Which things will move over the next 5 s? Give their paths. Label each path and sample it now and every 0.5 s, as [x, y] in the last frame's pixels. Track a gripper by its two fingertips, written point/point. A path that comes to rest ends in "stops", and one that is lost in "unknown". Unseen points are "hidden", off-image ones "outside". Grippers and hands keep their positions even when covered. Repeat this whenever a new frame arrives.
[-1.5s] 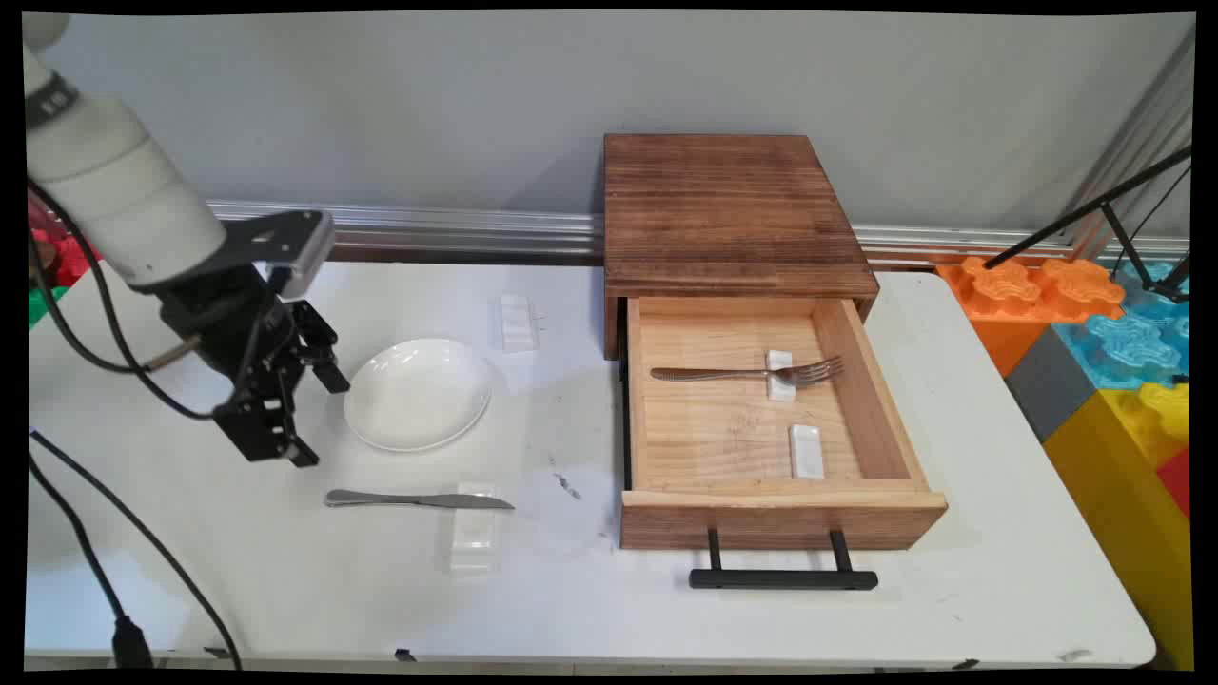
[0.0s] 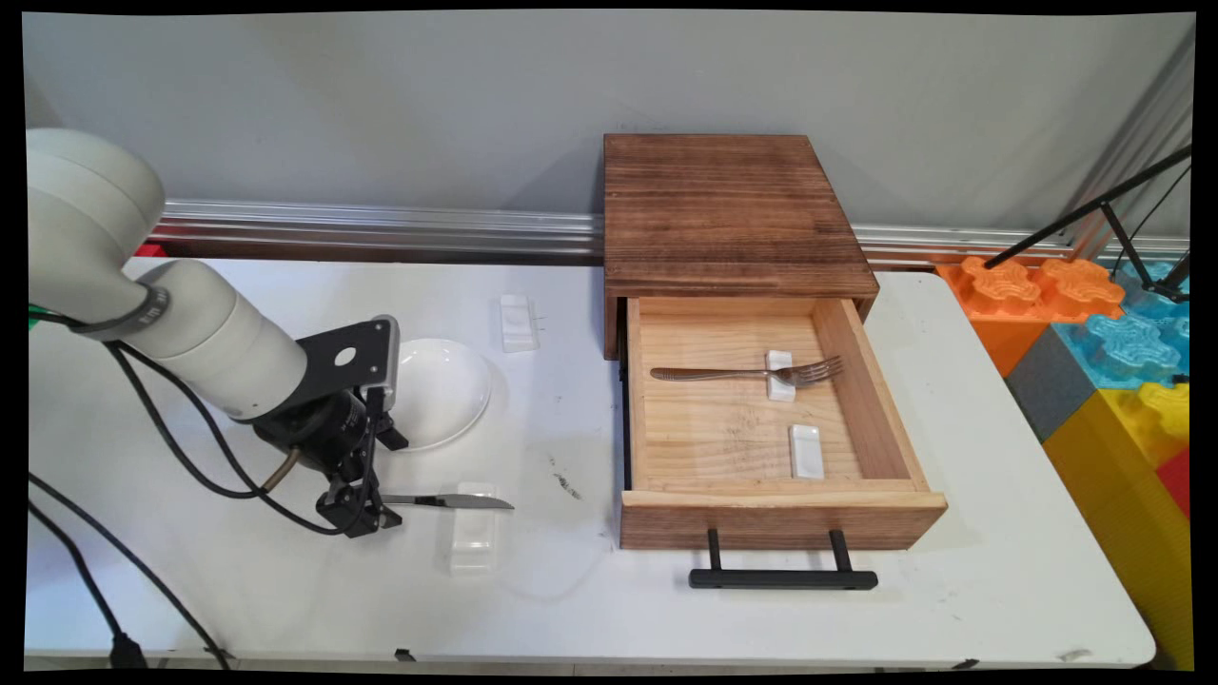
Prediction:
silver table knife: [419, 500] [419, 500] [419, 499] [421, 494] [423, 489] [474, 437] [524, 384] [581, 346] [661, 362] [736, 377] [753, 388]
black robot gripper: [394, 523]/[402, 445] [394, 532]/[405, 455] [398, 531]/[410, 465] [409, 517]/[417, 477] [421, 502]/[424, 489] [471, 451]/[473, 438] [521, 399]/[521, 387] [577, 361]/[575, 350] [658, 377]/[655, 366] [734, 393]/[730, 381] [750, 403]/[746, 391]

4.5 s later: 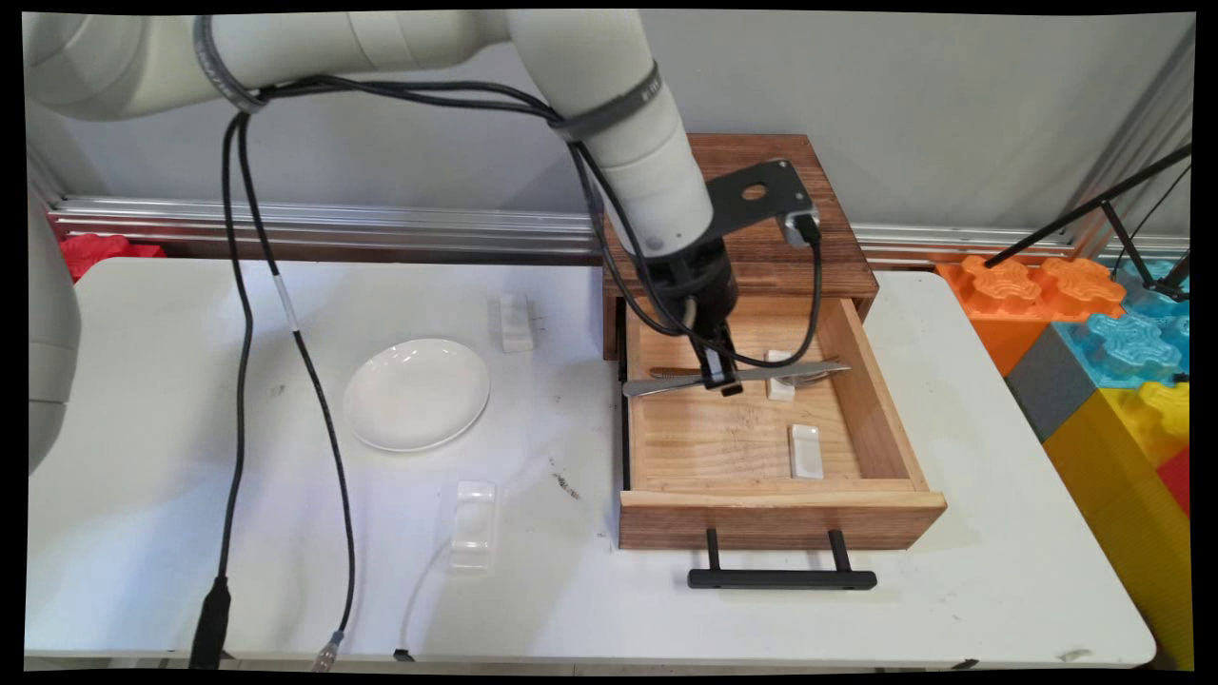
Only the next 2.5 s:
silver table knife: [735, 377] [752, 387] [769, 398] [778, 410] [771, 426] [767, 436]
black robot gripper: [733, 392]/[729, 381] [749, 402]/[745, 391] [766, 412]/[762, 401] [773, 424]/[770, 412] [764, 439]/[760, 427] [757, 449]/[754, 438]

